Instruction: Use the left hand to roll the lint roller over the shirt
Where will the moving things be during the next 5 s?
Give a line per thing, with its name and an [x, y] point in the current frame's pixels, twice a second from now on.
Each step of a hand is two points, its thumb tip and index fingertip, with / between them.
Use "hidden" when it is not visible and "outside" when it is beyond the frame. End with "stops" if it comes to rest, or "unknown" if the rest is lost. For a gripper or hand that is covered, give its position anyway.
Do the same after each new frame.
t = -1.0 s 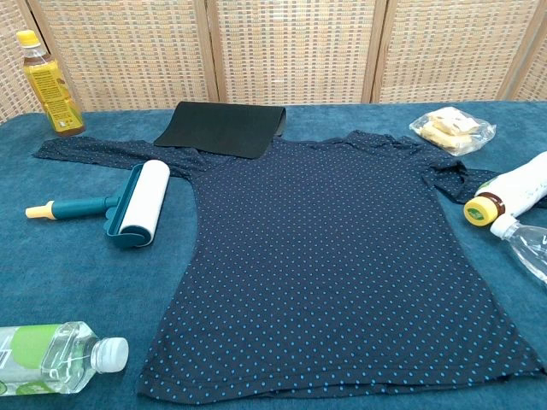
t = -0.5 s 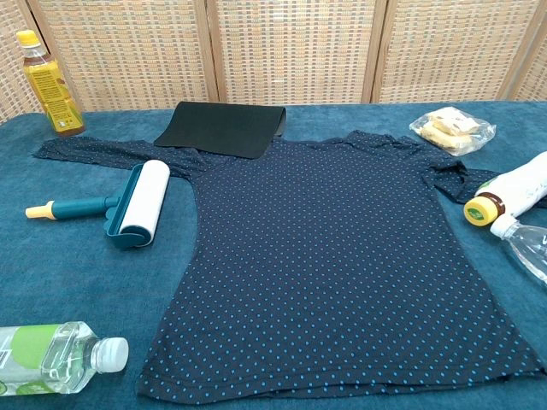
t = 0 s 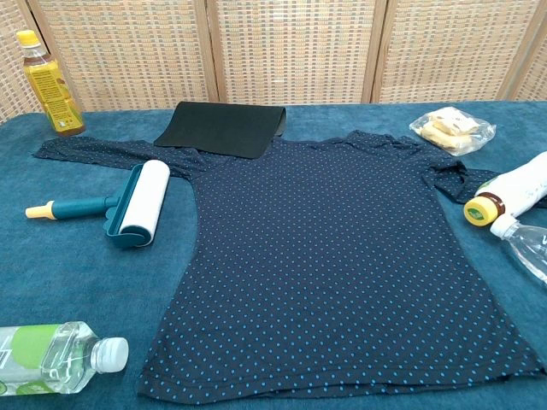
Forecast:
teal lint roller: [120, 206] [120, 206] [120, 206] [120, 206] [120, 206] [120, 206] [120, 204] [123, 189] [143, 173] [182, 178] [217, 200]
left robot hand: outside outside outside [40, 199]/[53, 177] [62, 208]/[73, 187] [74, 220]/[83, 198] [78, 219]/[84, 198] [79, 199]/[84, 181] [96, 176]/[103, 159] [134, 174]/[143, 158] [169, 192]/[180, 175]

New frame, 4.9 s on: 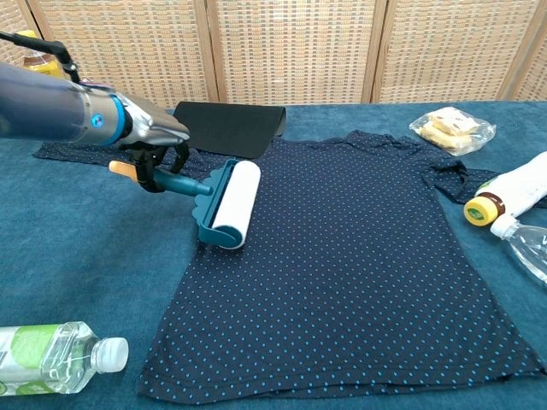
teal lint roller: [209, 198] [245, 209] [305, 225] [288, 225] [222, 217] [232, 222] [292, 235] [268, 234] [195, 220] [164, 207] [145, 199]
left robot hand: [162, 190]/[173, 173] [197, 201]/[208, 183] [256, 216]/[267, 197] [237, 218]/[250, 197] [173, 207]/[185, 189] [182, 213]/[196, 195] [240, 227]/[254, 207] [215, 226]/[230, 207] [145, 211]/[162, 189] [110, 200]/[141, 158] [89, 193]/[128, 140]

